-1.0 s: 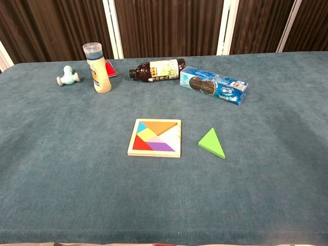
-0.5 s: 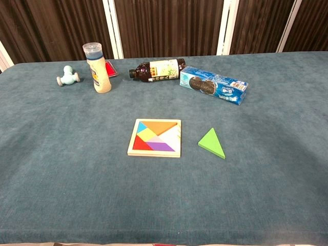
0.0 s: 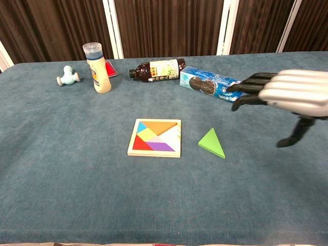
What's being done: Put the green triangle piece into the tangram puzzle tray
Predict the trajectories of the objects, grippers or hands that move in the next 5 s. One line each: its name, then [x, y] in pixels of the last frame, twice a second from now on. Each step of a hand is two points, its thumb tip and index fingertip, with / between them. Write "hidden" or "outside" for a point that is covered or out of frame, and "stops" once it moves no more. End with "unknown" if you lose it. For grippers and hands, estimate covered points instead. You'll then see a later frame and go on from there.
green triangle piece: [212, 143] [212, 143] [212, 143] [213, 143] [211, 140] [191, 113] [175, 122] [168, 132] [167, 134] stops
right robot hand: [278, 145]/[233, 110] [241, 149]/[211, 129] [227, 149]/[204, 135] [223, 148]/[205, 137] [220, 144]/[203, 133] [201, 118]/[184, 105] [184, 126]/[169, 112] [177, 133]/[163, 120] [176, 135]/[162, 122] stops

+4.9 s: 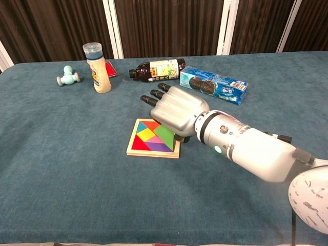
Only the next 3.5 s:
right robot hand: [175, 136]/[161, 124] [175, 136]/[161, 124] [179, 134]/[163, 120] [182, 134]/[165, 121] [183, 139]/[166, 126] [183, 142]/[165, 129] [186, 133]/[169, 112] outside

